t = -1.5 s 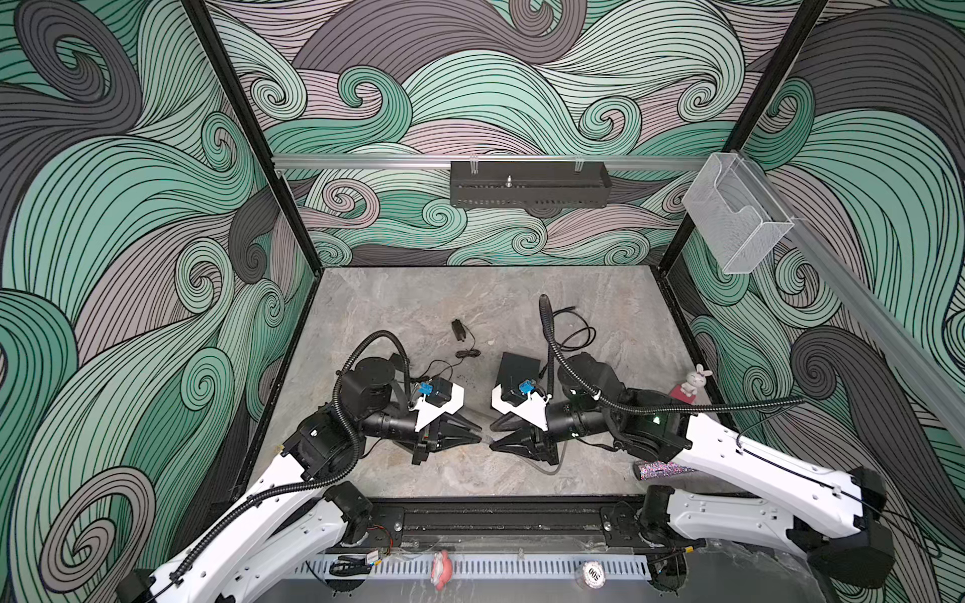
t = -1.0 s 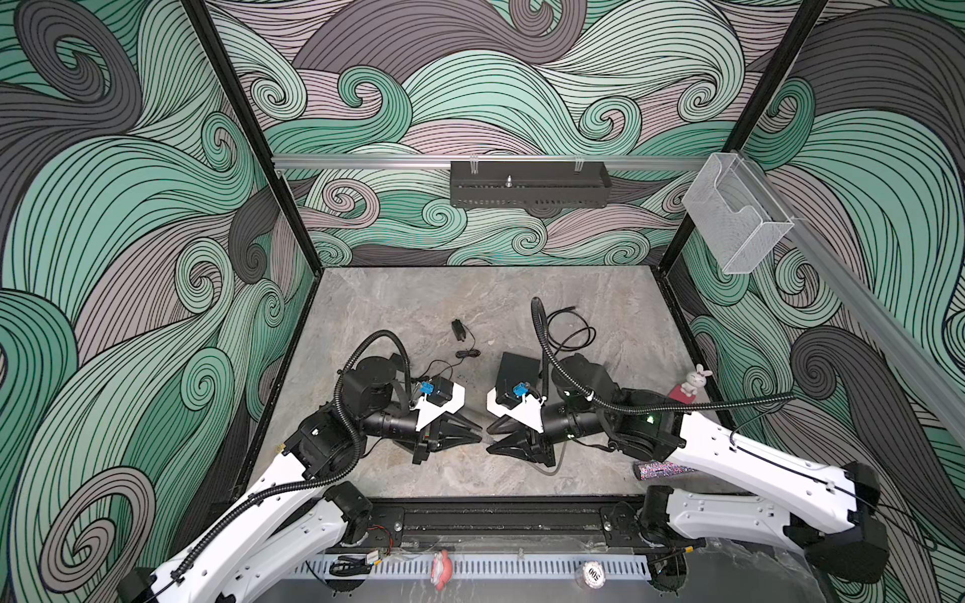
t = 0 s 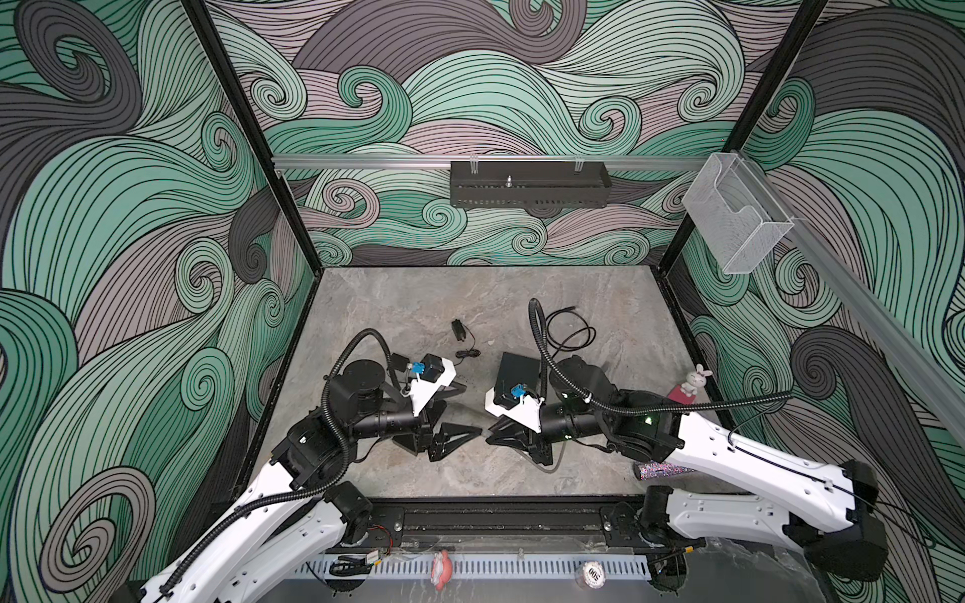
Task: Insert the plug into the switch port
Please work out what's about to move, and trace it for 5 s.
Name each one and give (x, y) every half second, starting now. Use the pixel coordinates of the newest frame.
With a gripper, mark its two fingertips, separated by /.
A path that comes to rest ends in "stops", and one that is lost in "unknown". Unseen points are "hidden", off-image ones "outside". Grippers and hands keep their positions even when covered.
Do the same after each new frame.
robot's left gripper: (466, 389)/(480, 428) (399, 416)/(415, 404) (390, 412)/(405, 402) (400, 413)/(411, 406) (408, 420)/(419, 412) (422, 416)/(433, 411) (424, 414)/(433, 409) stops
robot's right gripper: (487, 439)/(487, 435) (479, 439)/(480, 436) (453, 444)/(454, 441) (447, 445)/(449, 443) (486, 427)/(488, 425) (484, 438)/(486, 436) (467, 446)/(468, 443) stops

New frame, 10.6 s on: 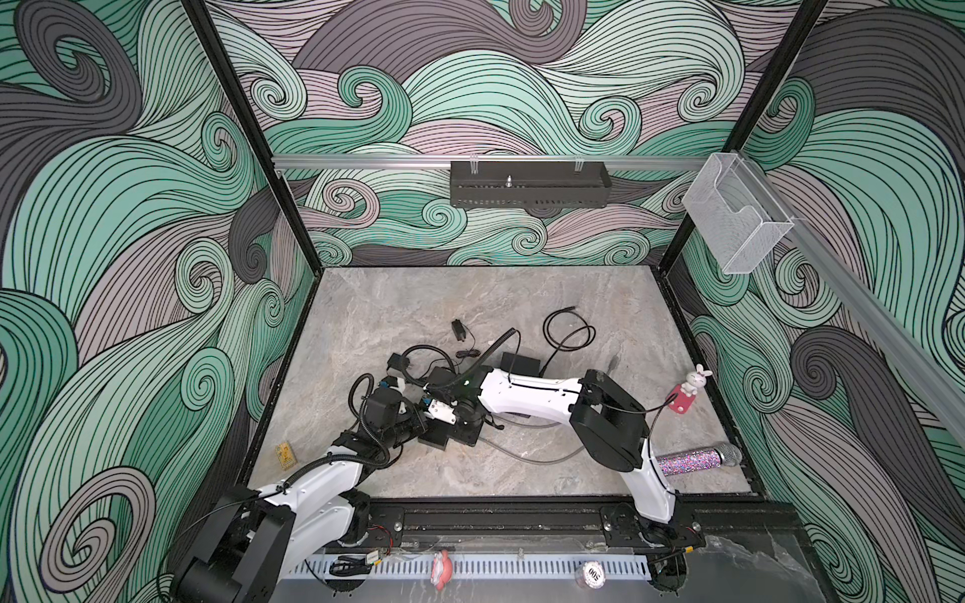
black network switch: (437, 419) (437, 418) (437, 415) (437, 413) (438, 412) (433, 411) (423, 412) (413, 419) (412, 426) stops
robot's left gripper: (429, 420)/(435, 417) (430, 418)/(435, 415) (431, 415)/(436, 413) (433, 413)/(438, 411) (434, 412)/(439, 410) (427, 418)/(440, 414) (407, 414)/(430, 407) (401, 419)/(426, 414) (408, 418)/(431, 414) (432, 406)/(452, 405) (434, 406)/(453, 405)
robot's right gripper: (462, 436)/(463, 433) (461, 435)/(462, 433) (460, 434)/(461, 431) (463, 430)/(464, 427) (463, 431)/(464, 428) (460, 429)/(461, 427) (449, 425)/(450, 423) (435, 436)/(437, 434) (429, 453)/(439, 437) (474, 412)/(484, 399) (482, 422)/(488, 413)

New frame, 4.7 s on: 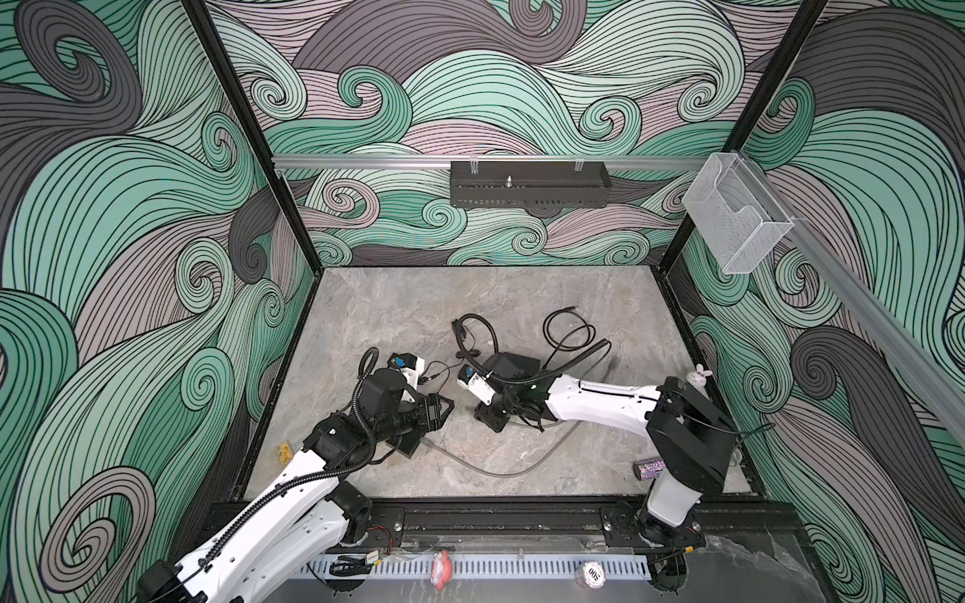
robot's left gripper: (434, 406)/(453, 404) (434, 409)/(452, 408) (434, 411)/(453, 410) (435, 410)/(453, 410) (435, 410)/(453, 410) (436, 410)/(454, 409) (438, 401)/(456, 402) (455, 412)/(464, 428) (457, 438)/(458, 457) (468, 433)/(470, 452) (471, 422)/(475, 447)
robot's right gripper: (477, 417)/(485, 405) (482, 423)/(488, 414) (482, 423)/(488, 414) (484, 415)/(490, 407) (481, 420)/(486, 413) (484, 424)/(486, 422) (491, 412)/(491, 411) (499, 424)/(500, 423) (500, 452)/(500, 450) (498, 452)/(498, 451) (492, 446)/(492, 445)

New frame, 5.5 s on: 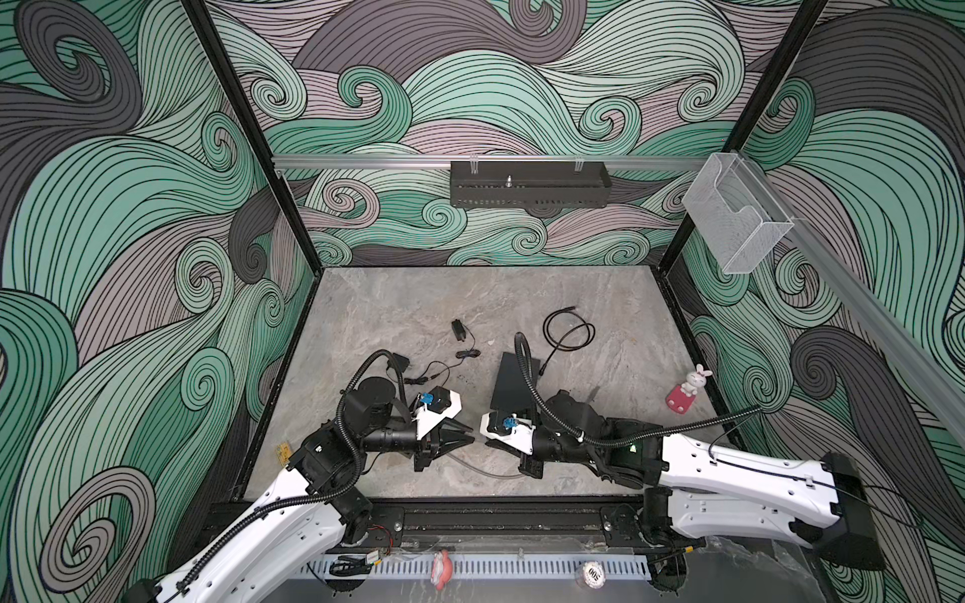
robot's left gripper: (473, 432)/(474, 440) (473, 434)/(474, 438) (473, 436)/(474, 440) (474, 439)/(475, 444) (474, 440)/(475, 444) (475, 440)/(475, 444) (475, 440)/(475, 444) (475, 439)/(476, 444) (441, 391)/(466, 409) (399, 407)/(432, 395) (392, 411)/(416, 402)
robot's right gripper: (487, 442)/(487, 441) (487, 442)/(487, 441) (484, 455)/(485, 441) (504, 447)/(504, 429) (489, 463)/(489, 445) (484, 455)/(484, 439) (483, 453)/(483, 445) (482, 452)/(482, 447) (489, 442)/(489, 438) (480, 425)/(481, 422) (458, 434)/(459, 431)

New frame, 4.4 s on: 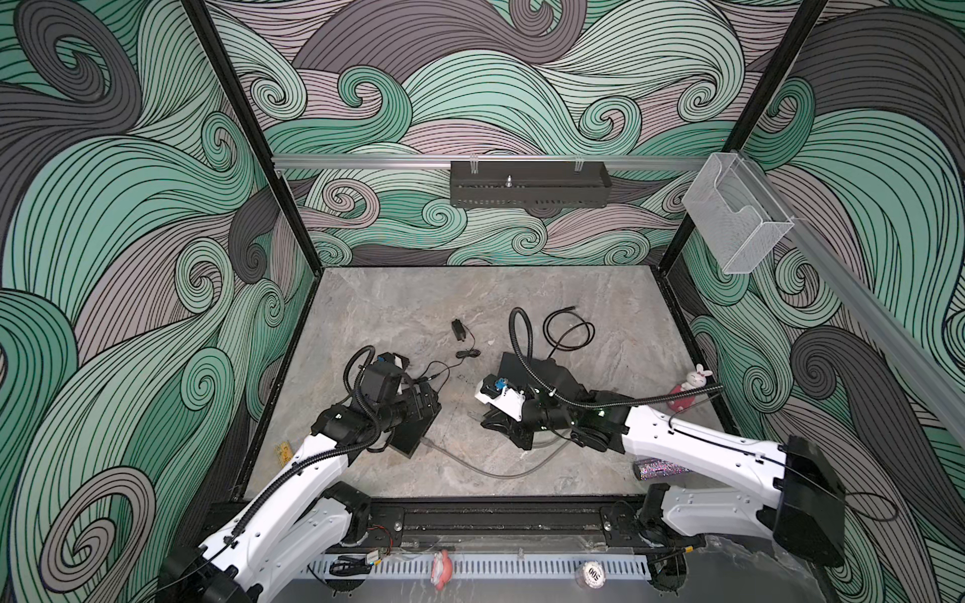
black network switch: (413, 427) (413, 427) (415, 427) (419, 428) (422, 428) (429, 431) (436, 428) stops
robot's left gripper: (401, 407)/(435, 395) (392, 411)/(417, 402) (398, 409)/(418, 402) (407, 417)/(425, 410) (410, 418)/(426, 411) (419, 423)/(433, 416) (428, 418)/(441, 413) stops
robot's right gripper: (483, 424)/(484, 421) (461, 434)/(462, 431) (451, 437)/(453, 434) (448, 430)/(450, 427) (456, 431)/(458, 428) (465, 424)/(467, 422) (475, 429)/(477, 427) stops

